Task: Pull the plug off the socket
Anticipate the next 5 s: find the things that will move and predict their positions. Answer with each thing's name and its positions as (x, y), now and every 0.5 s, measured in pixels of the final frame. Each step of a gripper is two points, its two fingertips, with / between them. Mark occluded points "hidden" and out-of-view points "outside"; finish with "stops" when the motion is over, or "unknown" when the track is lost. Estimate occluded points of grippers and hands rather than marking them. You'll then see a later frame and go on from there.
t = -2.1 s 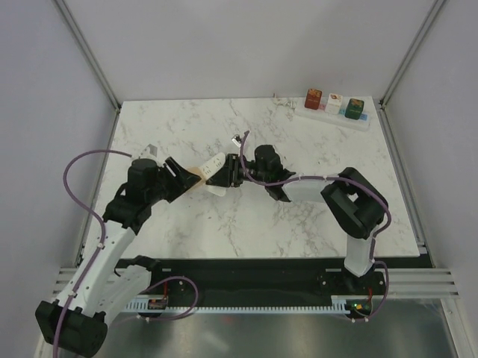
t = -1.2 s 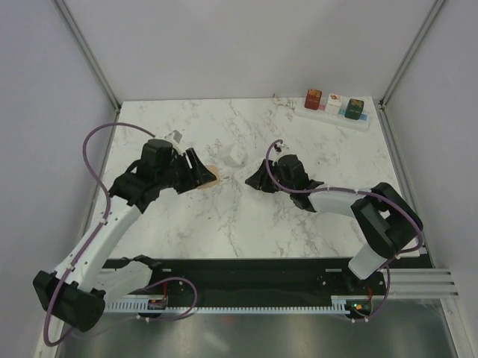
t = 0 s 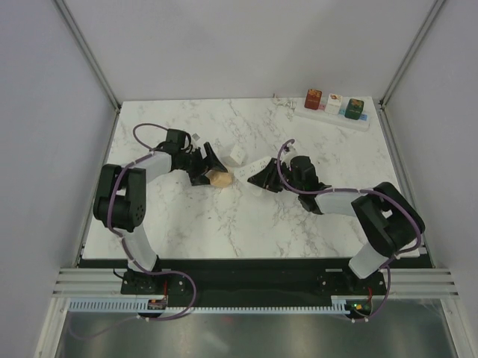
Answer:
white triangular socket: (255, 173) (217, 203) (195, 210) (186, 213) stops
robot's left gripper: (212, 182)/(226, 171) (183, 161)/(204, 152) (165, 158)/(187, 150) (178, 171)/(198, 167) (182, 176)/(199, 172) (190, 159)/(206, 150) (231, 118)/(248, 114) (247, 120)/(262, 120) (252, 126)/(267, 128) stops
robot's right gripper: (249, 180)/(254, 181) (217, 210)/(222, 209) (182, 220)/(187, 219) (176, 219)/(187, 218) (188, 217)/(207, 213) (218, 202)/(239, 195) (297, 138)/(318, 146) (356, 113)/(373, 128) (353, 100)/(369, 110) (349, 105)/(362, 112) (347, 108)/(360, 116)

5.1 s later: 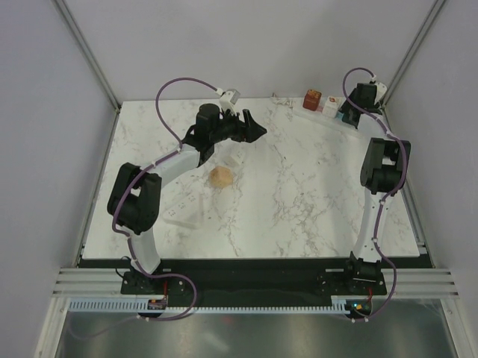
long white power strip: (329, 119) (318, 146) (308, 171) (308, 176) (310, 179) (311, 183) (311, 183) (309, 183) stops
red cube plug: (312, 100) (302, 123) (289, 149) (286, 155) (288, 157) (310, 154) (318, 154) (320, 155) (321, 156) (321, 154) (318, 153)
white printed cube plug: (332, 106) (321, 135) (309, 159) (307, 165) (308, 169) (315, 172) (315, 173) (314, 174) hidden hidden (309, 169)
dark green cube plug: (351, 114) (339, 147) (329, 172) (328, 176) (328, 181) (317, 193) (310, 195) (305, 195) (305, 195) (304, 194) (300, 191)
small mint green plug: hidden hidden hidden hidden (303, 154) (323, 160) (331, 165) stops
robot's left gripper: (252, 127)/(266, 131) (253, 129)/(267, 132) (261, 137)/(274, 141) (275, 163)/(275, 163) (280, 169)/(280, 169) (296, 161)/(296, 161) (280, 162)/(296, 166) (296, 176)/(314, 187) (297, 185)/(315, 199) (298, 185)/(313, 195) (294, 182)/(309, 191)
robot's right gripper: (346, 110)/(359, 117) (335, 140)/(348, 150) (321, 168)/(338, 180) (339, 152)/(356, 164) (333, 167)/(344, 175) (325, 191)/(335, 199) (315, 191)/(323, 198) (323, 187)/(333, 196) (323, 188)/(332, 198) (319, 188)/(327, 197) (311, 187)/(317, 196)

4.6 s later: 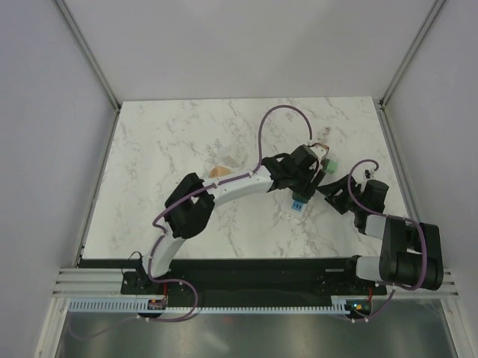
red cube plug: (320, 154) (318, 153) (317, 155) (309, 153) (308, 153) (309, 153) (311, 152) (312, 153) stops
dark green cube plug: (303, 193) (299, 190) (298, 193) (298, 194) hidden hidden hidden (295, 192) (295, 193) (295, 194) (290, 188)
small mint green plug: (332, 166) (331, 165) (326, 167) (321, 163) (320, 164) (321, 163) (324, 163) (327, 164) stops
robot's left gripper: (297, 183)/(312, 193) (294, 183)/(308, 191) (292, 181)/(305, 188) (290, 185)/(305, 193) (291, 183)/(313, 195) (289, 191)/(303, 199) (285, 189)/(300, 195) (288, 192)/(303, 198) (289, 194)/(303, 200) (288, 194)/(303, 199) (288, 188)/(303, 191)
robot's right gripper: (318, 188)/(325, 197) (310, 186)/(315, 195) (306, 187)/(306, 187) (309, 185)/(309, 185) (316, 184)/(317, 185) (314, 185)/(319, 189) (304, 188)/(310, 194) (303, 184)/(308, 191) (302, 187)/(305, 192) (304, 188)/(306, 192) (306, 189)/(309, 193)

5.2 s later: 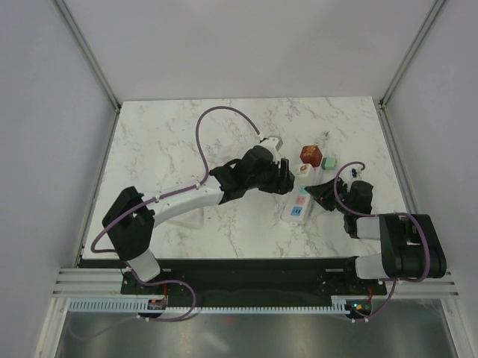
dark green cube plug: (284, 181) hidden hidden (247, 182) stops
robot's left gripper: (276, 182)/(292, 185) (231, 189)/(248, 191) (225, 192)/(241, 194) (223, 182)/(248, 185) (270, 168)/(291, 172) (296, 174)/(316, 179) (294, 177)/(315, 182) (303, 177)/(317, 181) (303, 178)/(316, 178) (298, 179)/(312, 182) (303, 177)/(319, 183)

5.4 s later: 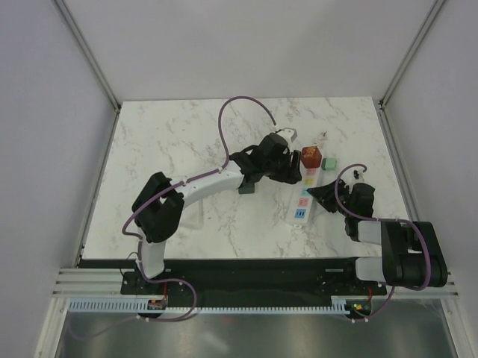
robot's left gripper: (286, 174)/(301, 178) (249, 189)/(265, 193) (227, 198)/(243, 201) (223, 195)/(246, 199) (250, 169)/(273, 172) (293, 160)/(312, 164) (303, 155)/(321, 158) (307, 160)/(322, 162) (310, 165)/(324, 167) (312, 168)/(326, 170) (311, 167)/(323, 167)
robot's right gripper: (310, 190)/(313, 194) (310, 190)/(313, 194) (310, 190)/(313, 194) (310, 190)/(313, 193) (310, 190)/(313, 193) (310, 189)/(313, 193) (310, 189)/(313, 193) (310, 189)/(313, 193) (311, 188)/(319, 196) (318, 180)/(322, 185) (317, 179)/(320, 183)

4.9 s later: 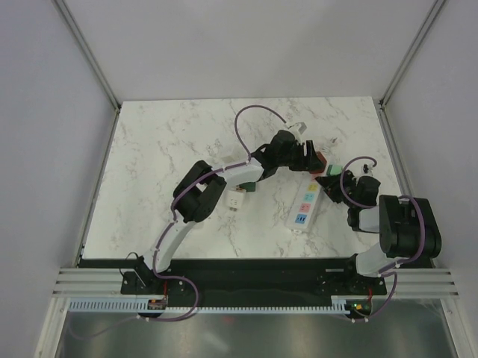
long white power strip: (311, 193) (310, 194) (309, 196) (309, 195) (310, 194) (310, 194) (310, 194) (309, 194) (306, 193) (302, 191) (298, 190)
red cube plug: (317, 163) (313, 166) (310, 170) (307, 173) (284, 158) hidden hidden (255, 168) (254, 168) stops
small mint green plug: (335, 171) (332, 171) (330, 172) (332, 171) (333, 171) (333, 171) (333, 171) (331, 170) (326, 169) (322, 167) (317, 164)
robot's left gripper: (312, 167)/(324, 168) (304, 170)/(319, 171) (300, 173)/(314, 174) (296, 176)/(311, 179) (263, 163)/(279, 165) (241, 162)/(257, 164) (237, 163)/(258, 166) (261, 152)/(279, 157) (279, 167)/(292, 173) (281, 170)/(290, 174) (281, 172)/(291, 175)
robot's right gripper: (317, 179)/(320, 183) (314, 181)/(317, 185) (311, 183)/(314, 187) (316, 180)/(319, 184) (317, 179)/(320, 184) (317, 179)/(320, 183) (317, 179)/(320, 183) (315, 179)/(318, 183) (309, 178)/(311, 182) (305, 176)/(306, 181) (303, 173)/(306, 176)

